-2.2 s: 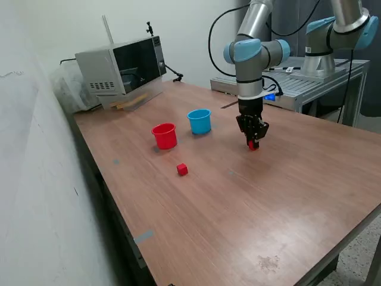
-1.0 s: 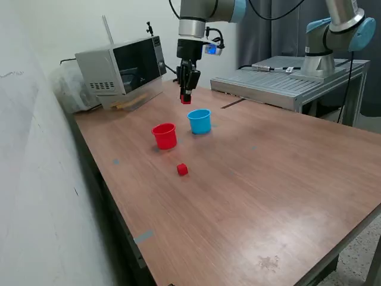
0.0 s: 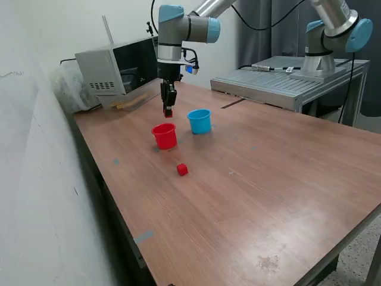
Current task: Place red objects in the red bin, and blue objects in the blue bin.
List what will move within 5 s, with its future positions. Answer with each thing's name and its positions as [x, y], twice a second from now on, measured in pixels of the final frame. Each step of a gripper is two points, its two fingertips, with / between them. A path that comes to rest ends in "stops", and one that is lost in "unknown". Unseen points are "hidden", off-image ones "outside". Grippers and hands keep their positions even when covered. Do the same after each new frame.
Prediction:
gripper: [167, 114]/[167, 114] [163, 117]/[163, 117] [162, 118]/[162, 118] [161, 118]/[161, 118] [160, 111]/[164, 119] [165, 102]/[173, 109] [180, 95]/[196, 102] [193, 116]/[212, 124] [190, 138]/[209, 147] [185, 149]/[204, 159] [180, 153]/[196, 164]

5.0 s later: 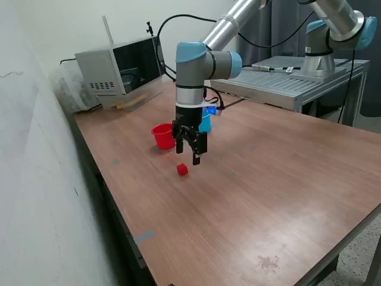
small red cube: [182, 170] [182, 170] [182, 170] [182, 169] [179, 165] [168, 146] [157, 126] [149, 111] [155, 115] [159, 118] hidden
gripper: [180, 153]/[196, 164] [178, 157]/[193, 168] [174, 160]/[187, 172] [172, 162]/[184, 173] [178, 171]/[178, 171] [167, 151]/[167, 151] [151, 121]/[151, 121] [146, 113]/[146, 113] [152, 117]/[152, 117] [156, 120]/[156, 120] [158, 121]/[158, 121]

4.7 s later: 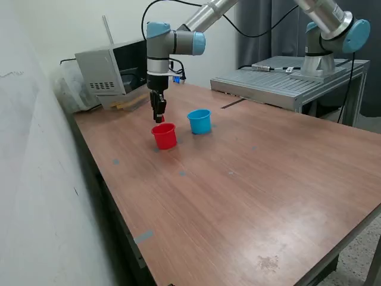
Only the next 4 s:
gripper: [157, 121]/[157, 121] [156, 117]/[160, 122] [156, 107]/[163, 114] [181, 46]/[194, 48] outside outside outside outside outside

